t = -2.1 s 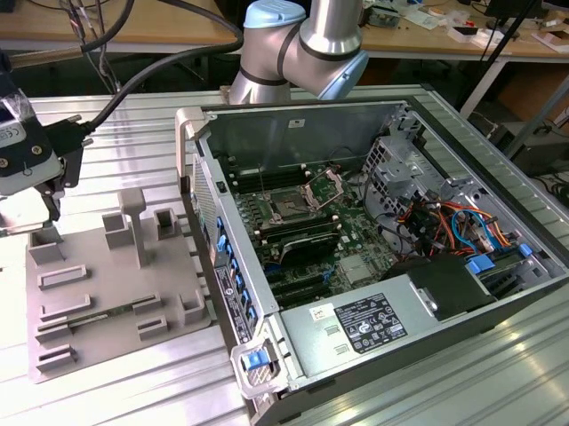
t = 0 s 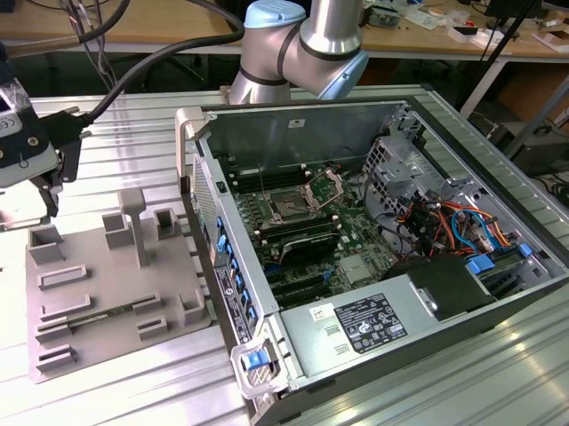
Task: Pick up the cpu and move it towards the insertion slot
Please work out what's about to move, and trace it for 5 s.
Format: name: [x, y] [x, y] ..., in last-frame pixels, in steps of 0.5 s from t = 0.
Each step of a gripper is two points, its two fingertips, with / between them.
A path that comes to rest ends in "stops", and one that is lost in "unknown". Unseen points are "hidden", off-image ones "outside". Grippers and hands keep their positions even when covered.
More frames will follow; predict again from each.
silver square CPU: [19, 209] [18, 208] [17, 206] [16, 204] [15, 202] [14, 200] [14, 199] [13, 197] [11, 195] [11, 193] [9, 188]
gripper: [51, 206]/outside [50, 204]/outside [50, 203]/outside [49, 201]/outside [48, 199]/outside [47, 197]/outside [47, 196]/outside [46, 194]/outside [45, 192]/outside [44, 190]/outside [41, 183]/outside

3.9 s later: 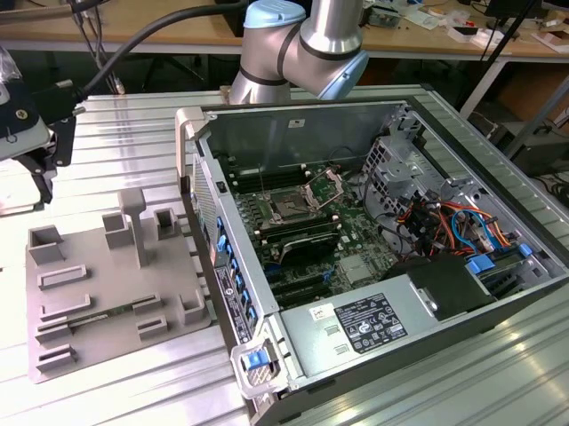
silver square CPU: [12, 195] [11, 194] [9, 189] [7, 184] [5, 182] [5, 180] [4, 178] [4, 177] [5, 176] [10, 176] [14, 175]
gripper: [45, 192]/outside [44, 191]/outside [42, 185]/outside [40, 181]/outside [39, 179]/outside [38, 177]/outside [38, 175]/outside [37, 174]/outside [41, 174]/outside [45, 174]/outside [50, 173]/outside

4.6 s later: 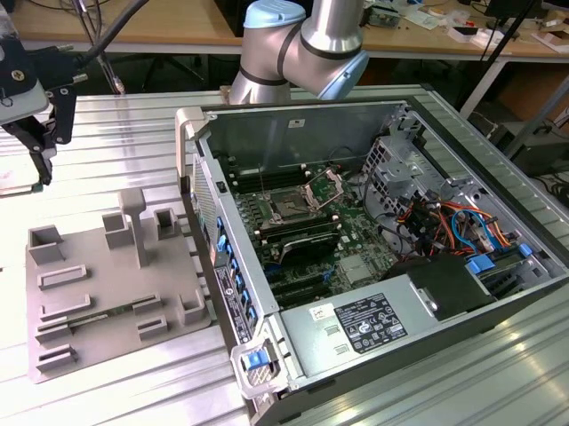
silver square CPU: [11, 176] [15, 175] [20, 175] [24, 175] [32, 174] [39, 173] [45, 172] [50, 172] [54, 171] [59, 171] [64, 170]
gripper: [46, 174]/outside [51, 173]/outside [55, 173]/outside [59, 172]/[2, 180] [65, 171]/[9, 180] [70, 171]/[13, 179] [77, 170]/[21, 178] [80, 170]/[25, 178] [85, 169]/[31, 177] [90, 169]/[36, 177] [94, 168]/[40, 176]

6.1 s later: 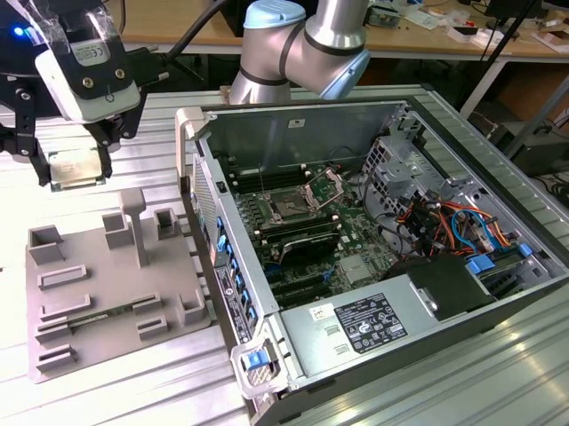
silver square CPU: [76, 169] [80, 168] [84, 168] [88, 167] [92, 167] [97, 166] [101, 166] [106, 165] [110, 165] [113, 164] [117, 164]
gripper: [104, 167]/[52, 175] [109, 167]/[56, 174] [113, 166]/[61, 174] [117, 166]/[65, 173] [121, 165]/[70, 173] [126, 165]/[76, 172] [130, 164]/[80, 172] [133, 164]/[84, 171] [136, 164]/[87, 171] [140, 163]/[91, 171] [143, 163]/[95, 170]

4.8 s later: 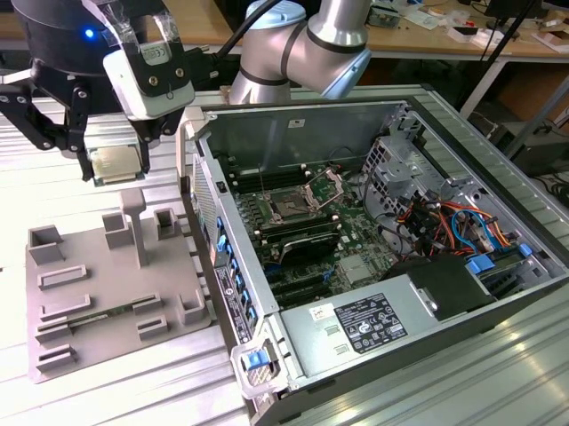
silver square CPU: [116, 164] [119, 164] [123, 163] [127, 163] [131, 163] [135, 162] [138, 162] [142, 161] [146, 161] [149, 161] [153, 160]
gripper: [142, 163]/[93, 170] [146, 163]/[97, 170] [150, 162]/[102, 169] [153, 162]/[106, 169] [156, 162]/[109, 169] [160, 161]/[113, 168] [164, 161]/[117, 168] [167, 161]/[120, 167] [170, 160]/[124, 167] [173, 160]/[127, 167] [176, 160]/[130, 166]

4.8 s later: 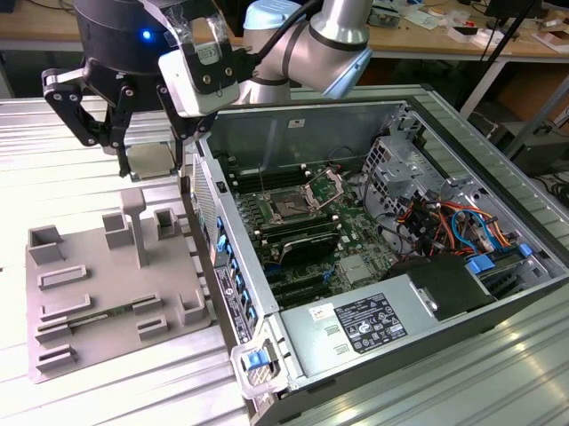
silver square CPU: [151, 161] [155, 160] [158, 160] [161, 159] [164, 159] [166, 159] [169, 159] [173, 158] [176, 158] [180, 158] [183, 157]
gripper: [175, 160]/[129, 166] [178, 159]/[133, 166] [181, 159]/[136, 166] [183, 159]/[139, 165] [186, 159]/[141, 165] [188, 158]/[144, 165] [191, 158]/[147, 164] [194, 158]/[150, 164] [197, 157]/[154, 164] [200, 157]/[157, 163] [203, 157]/[160, 163]

